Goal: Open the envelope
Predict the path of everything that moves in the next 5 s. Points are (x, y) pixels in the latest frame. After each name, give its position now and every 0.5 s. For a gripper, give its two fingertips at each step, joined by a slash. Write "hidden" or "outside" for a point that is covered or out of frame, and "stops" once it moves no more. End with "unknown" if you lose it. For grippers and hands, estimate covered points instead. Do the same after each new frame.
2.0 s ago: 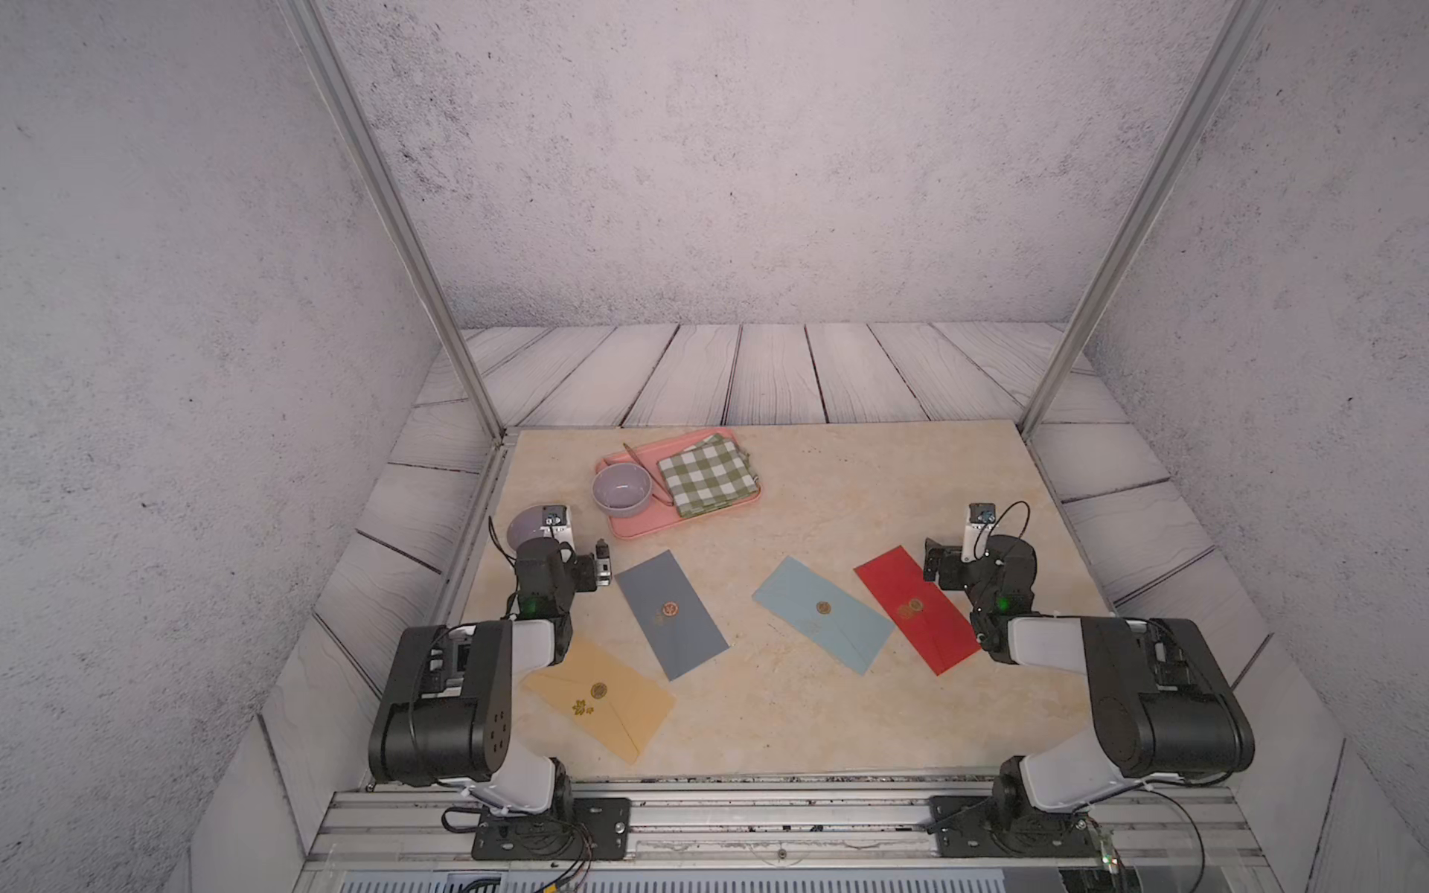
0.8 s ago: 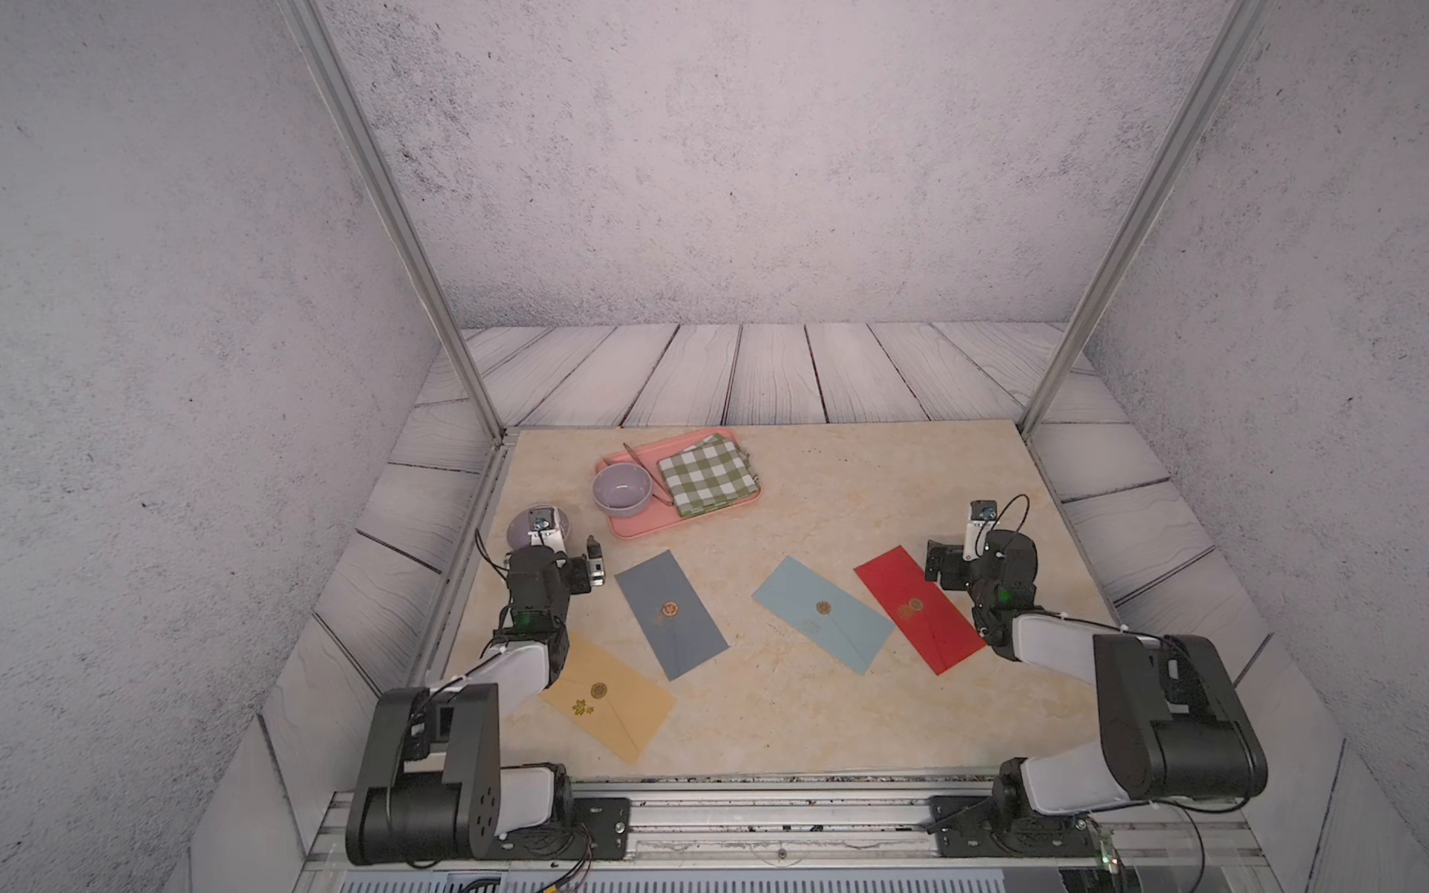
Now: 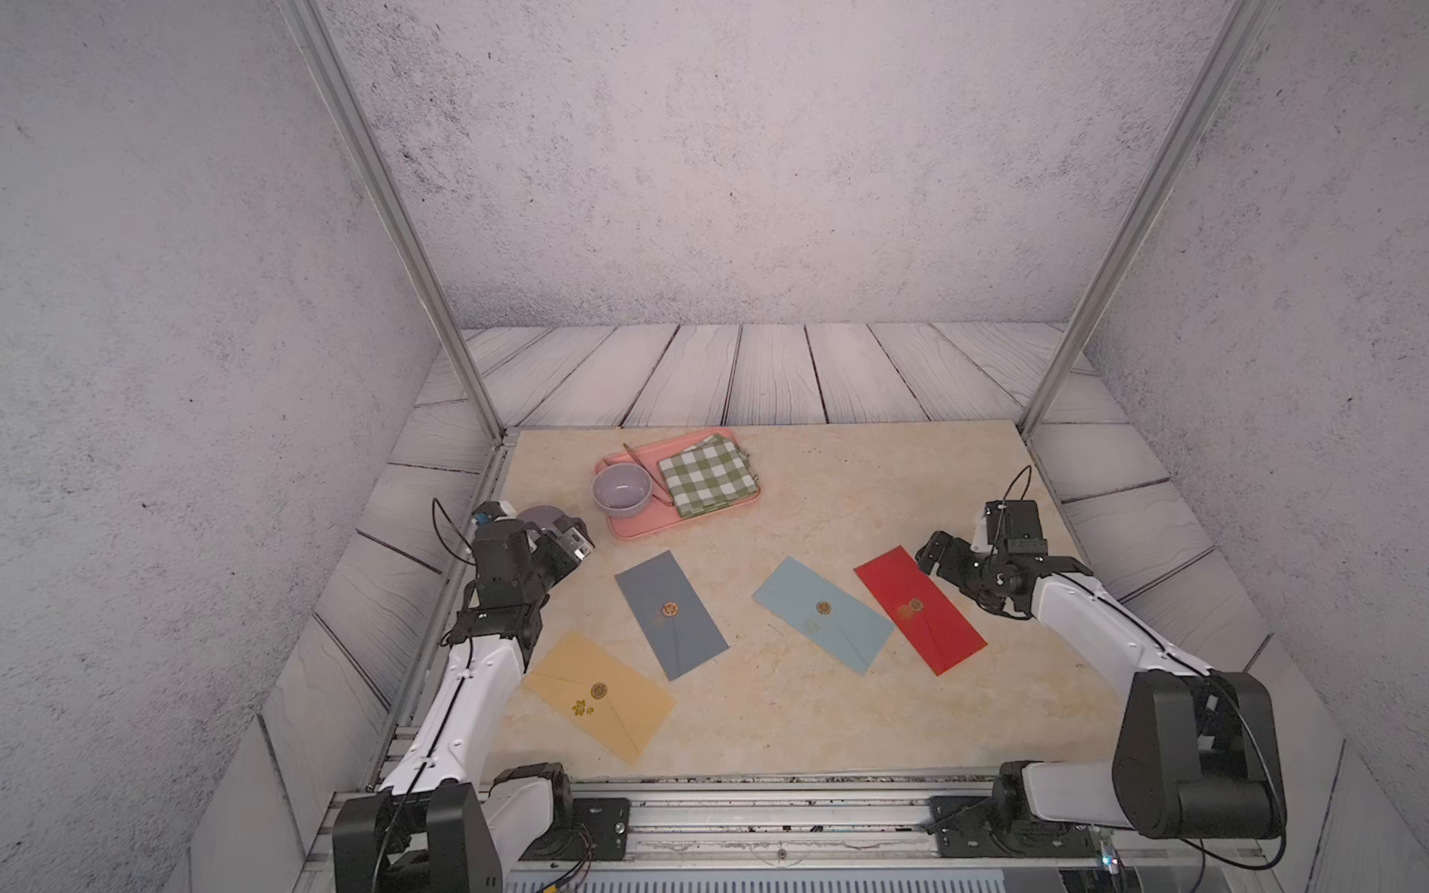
light blue envelope: (822, 614) (822, 614) (822, 614) (822, 614) (822, 614) (822, 614) (815, 613) (793, 607) stops
robot's left gripper: (539, 557)/(580, 523) (617, 561)/(659, 539) (683, 559)/(728, 551) (739, 579)/(784, 580) (771, 577)/(816, 583) (827, 599)/(872, 615) (821, 608)/(866, 623) (775, 599)/(821, 611) (741, 598)/(790, 599) (740, 610)/(788, 605) (750, 601)/(797, 595)
robot's right gripper: (919, 555)/(966, 582) (907, 567)/(953, 592) (911, 566)/(960, 590) (904, 574)/(952, 598) (900, 579)/(947, 604) (899, 580)/(944, 606) (902, 579)/(948, 604) (878, 571)/(916, 592) (817, 580)/(850, 589) (803, 584)/(834, 592) (807, 611)/(833, 622)

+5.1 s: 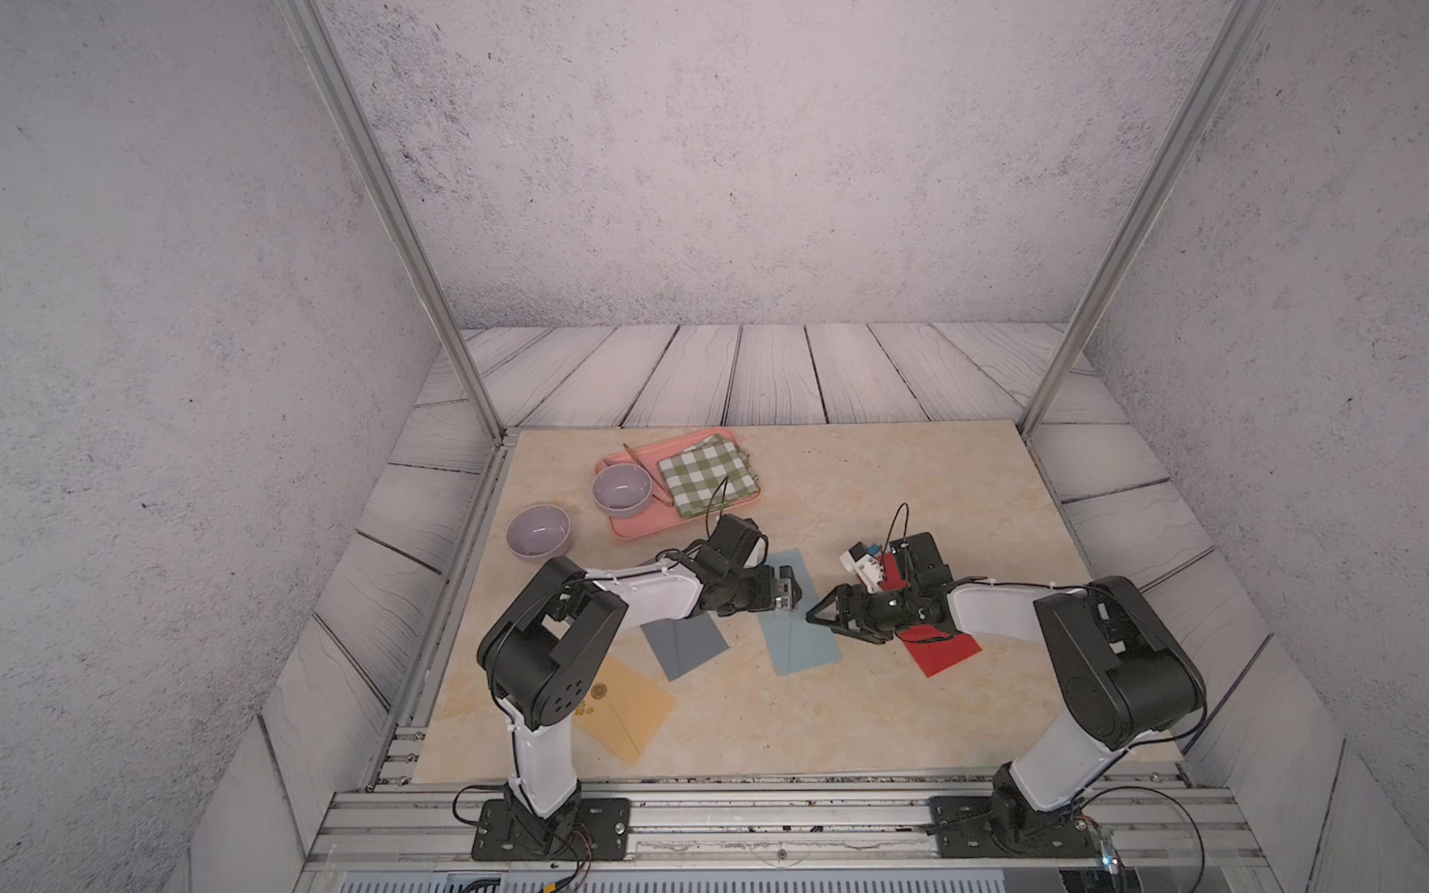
robot's left gripper: (754, 600)/(801, 594) (730, 593)/(779, 591) (713, 577)/(757, 572) (756, 618)/(788, 612) (771, 630)/(799, 624) (769, 635)/(797, 630) (769, 641)/(798, 637) (773, 664)/(802, 661) stops
robot's right gripper: (808, 620)/(832, 631) (824, 614)/(855, 627) (834, 607)/(868, 618) (823, 623)/(851, 635) (821, 627)/(847, 638) (822, 630)/(846, 642) (823, 634)/(845, 646) (825, 640)/(846, 652) stops

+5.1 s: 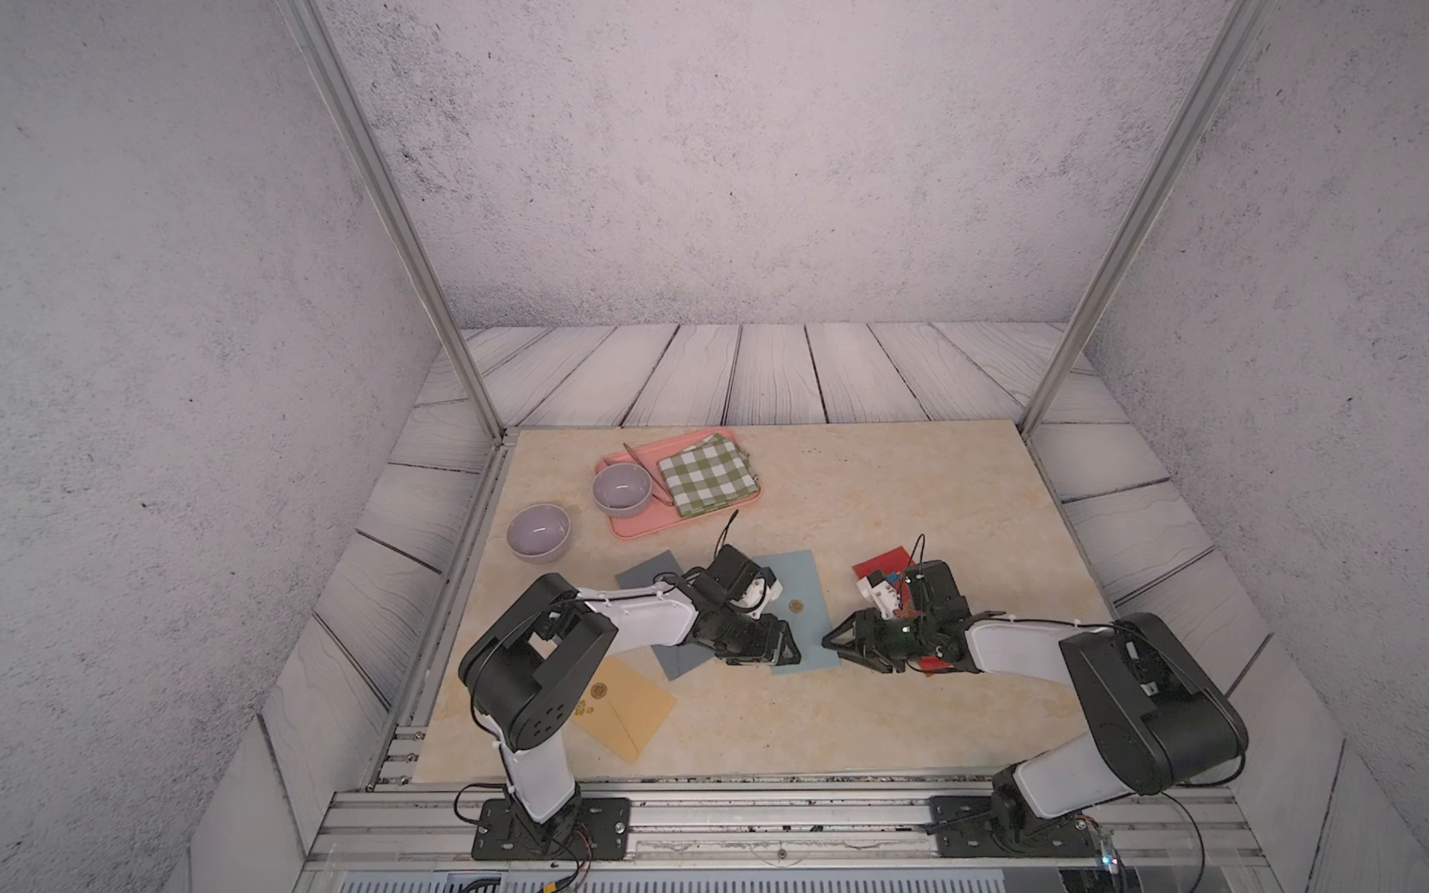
robot's left gripper: (771, 659)/(799, 659) (770, 658)/(798, 658) (768, 656)/(797, 657) (758, 651)/(794, 651) (754, 630)/(787, 628) (763, 608)/(790, 605) stops
robot's right gripper: (823, 643)/(837, 654) (825, 642)/(835, 650) (831, 643)/(832, 644) (833, 643)/(833, 644) (830, 638)/(842, 646) (826, 622)/(840, 631) (813, 611)/(825, 620) (812, 607)/(822, 617) (815, 607)/(823, 615) (818, 605)/(822, 609) (823, 615)/(823, 615)

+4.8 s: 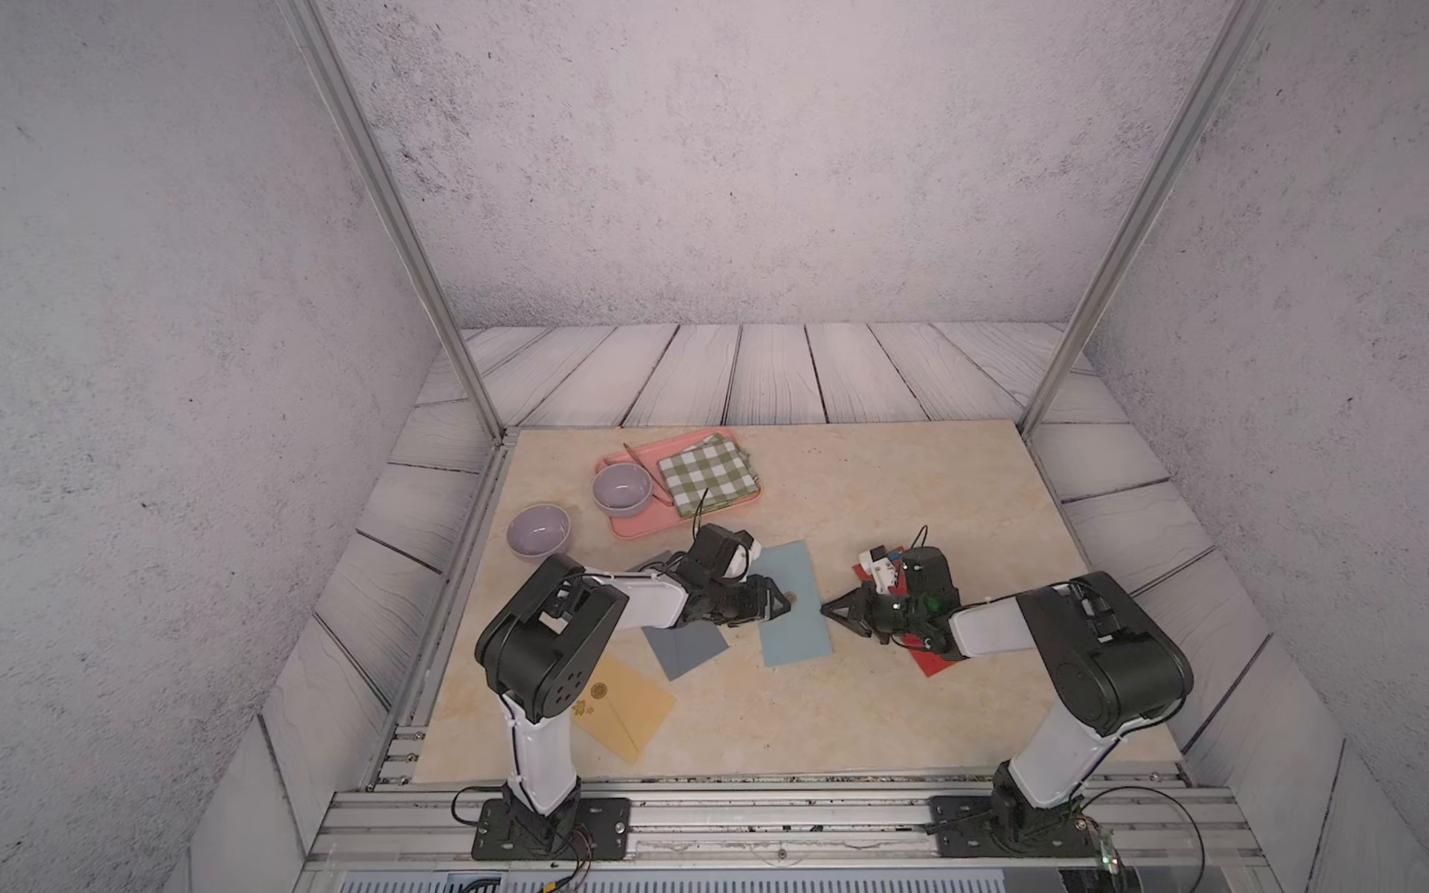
light blue envelope: (790, 603) (786, 607) (782, 607) (782, 607) (785, 605) (795, 602) (819, 595) (830, 598) stops
robot's left gripper: (769, 613)/(790, 609) (758, 617)/(788, 611) (743, 608)/(776, 602) (752, 603)/(784, 597) (755, 602)/(784, 593) (759, 602)/(787, 593) (787, 600)/(814, 591) (809, 598)/(836, 589) stops
robot's right gripper: (822, 611)/(822, 611) (825, 618)/(826, 619) (815, 599)/(829, 609) (801, 591)/(815, 601) (802, 588)/(815, 601) (806, 580)/(817, 593) (828, 564)/(839, 577) (854, 574)/(866, 590) (855, 583)/(868, 599) stops

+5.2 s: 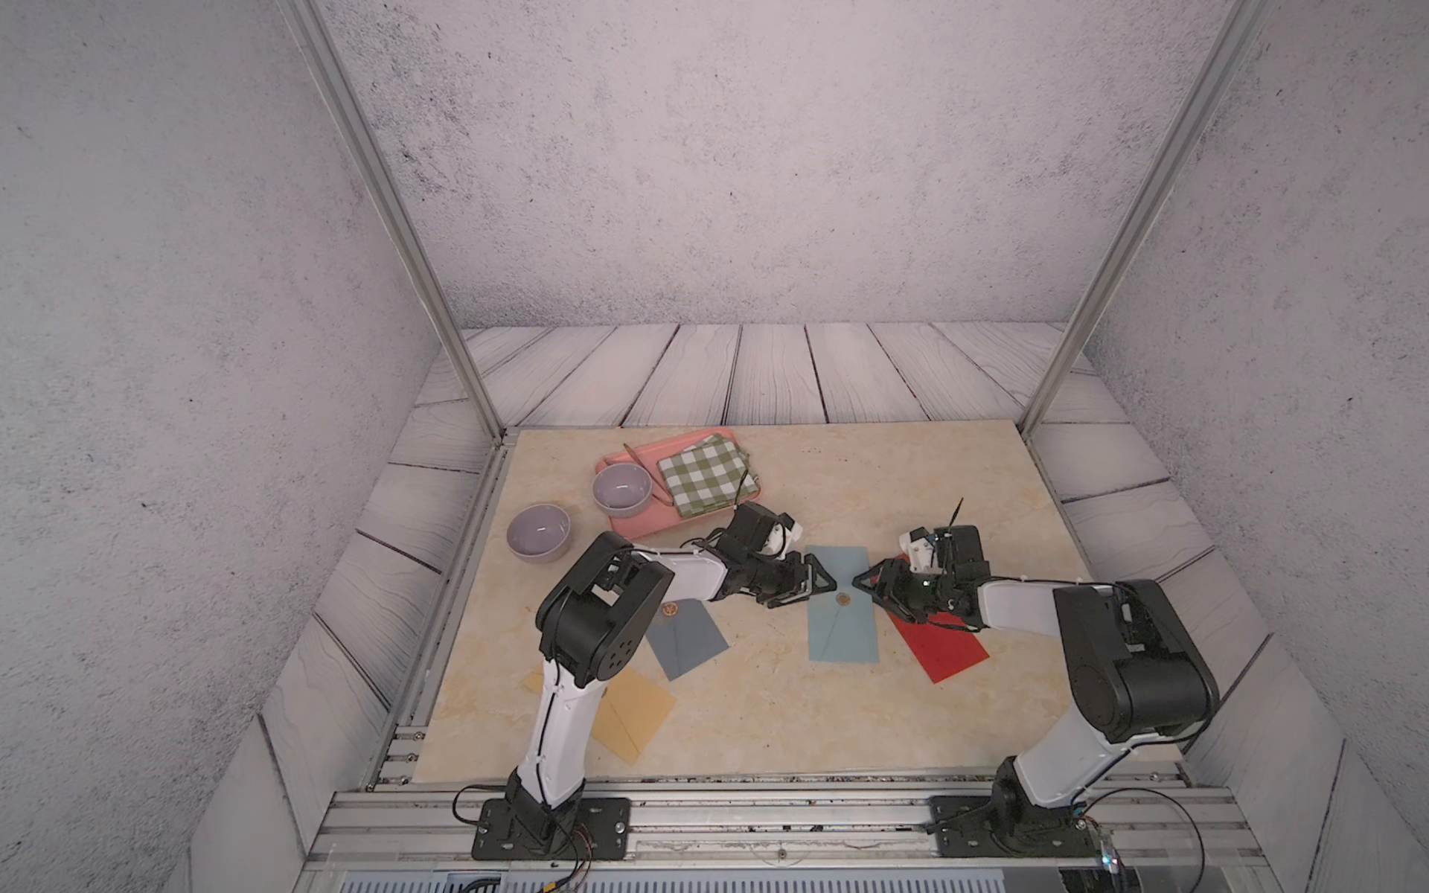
light blue envelope: (840, 603) (836, 598) (831, 599) (825, 600) (818, 598) (816, 596) (819, 596) (823, 598) (827, 589) (821, 570) (813, 564)
robot's left gripper: (810, 597)/(837, 588) (806, 597)/(832, 588) (802, 597)/(828, 587) (785, 600)/(817, 587) (781, 599)/(810, 585) (788, 599)/(813, 585) (788, 599)/(813, 585) (790, 600)/(815, 587) (772, 603)/(801, 590) (768, 563)/(792, 549) (782, 549)/(799, 537)
robot's right gripper: (852, 583)/(868, 598) (855, 579)/(861, 585) (859, 592)/(860, 593) (855, 594)/(855, 595) (849, 589)/(849, 590) (846, 586)/(849, 594) (845, 588)/(848, 593) (836, 599)/(839, 603) (844, 588)/(845, 588) (835, 566)/(835, 566) (829, 563)/(830, 564)

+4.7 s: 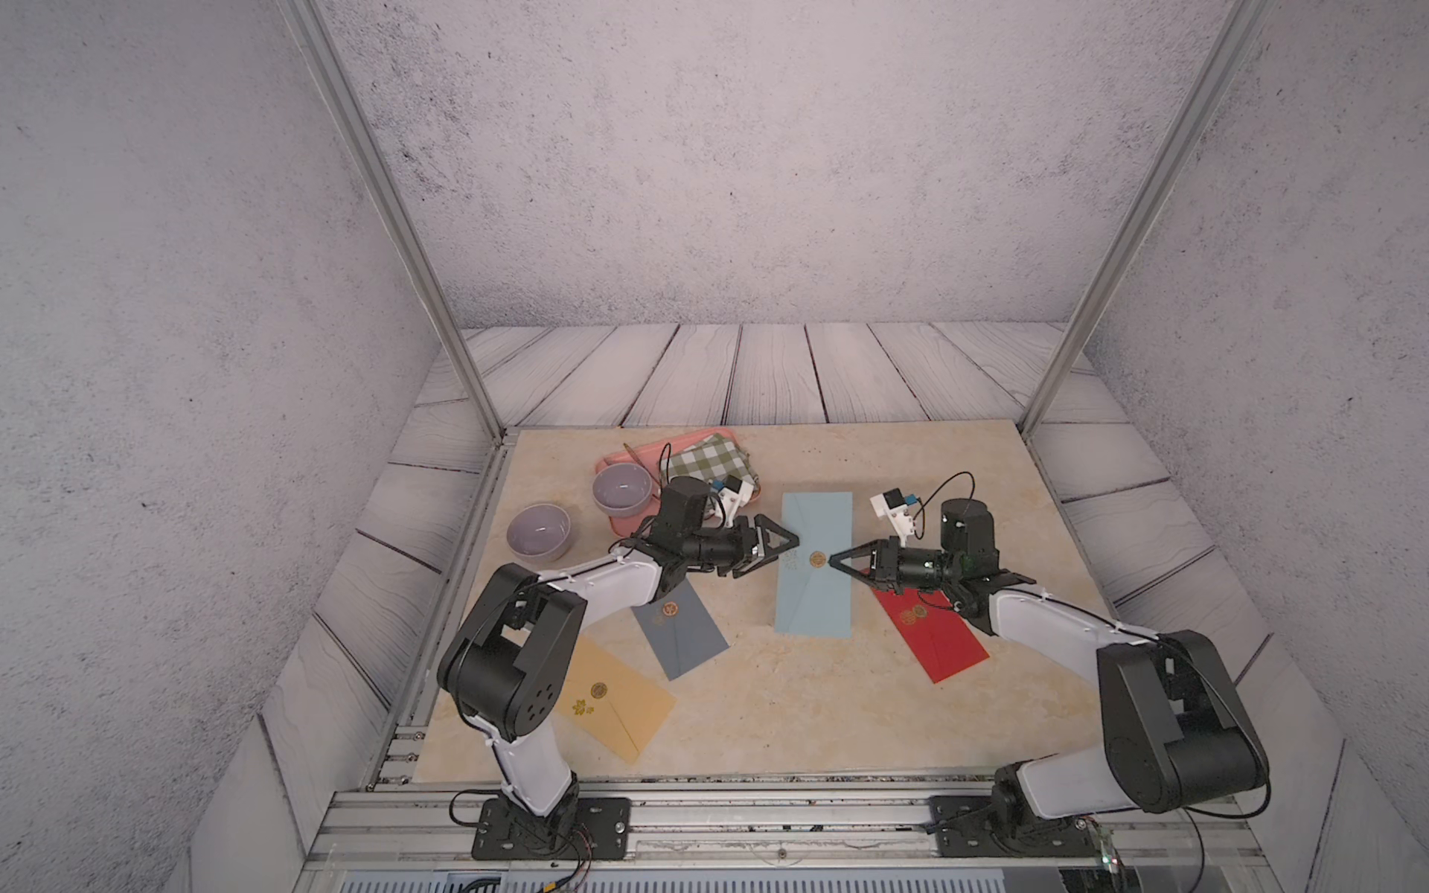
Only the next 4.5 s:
light blue envelope: (815, 563) (811, 565) (809, 567) (804, 572) (772, 594) (759, 611) (759, 618) (761, 620) (772, 608) (796, 534)
robot's left gripper: (778, 553)/(797, 540) (784, 547)/(798, 536) (785, 536)/(793, 530) (785, 538)/(787, 537) (767, 554)/(768, 554) (771, 588)/(772, 589) (776, 598)/(776, 599) (773, 599)/(774, 601) (759, 564)/(771, 586) (699, 539)/(723, 538)
robot's right gripper: (832, 561)/(832, 562) (827, 564)/(827, 565) (824, 565)/(825, 566) (824, 567)/(826, 569) (841, 550)/(862, 549) (817, 573)/(830, 550) (799, 581)/(803, 562) (796, 583)/(796, 582) (803, 587)/(803, 586) (845, 517)/(846, 517)

